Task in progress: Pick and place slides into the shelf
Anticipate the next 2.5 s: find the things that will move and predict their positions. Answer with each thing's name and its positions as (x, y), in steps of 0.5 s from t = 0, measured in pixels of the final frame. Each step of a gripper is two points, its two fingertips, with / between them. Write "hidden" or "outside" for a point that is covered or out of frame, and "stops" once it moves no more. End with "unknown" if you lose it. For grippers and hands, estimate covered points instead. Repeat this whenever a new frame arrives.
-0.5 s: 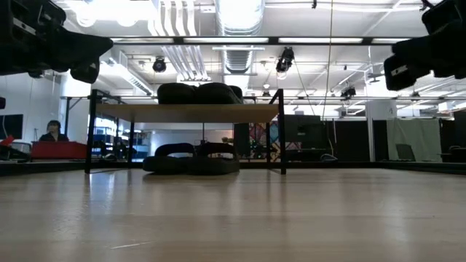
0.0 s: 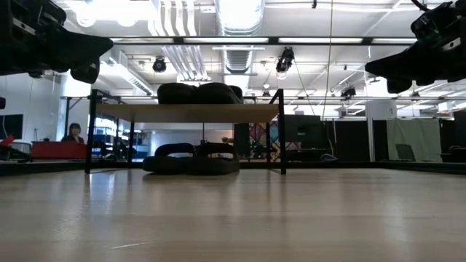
robot's right gripper: (365, 69)/(365, 69) (373, 60)/(373, 60) (372, 65)/(372, 65) stops

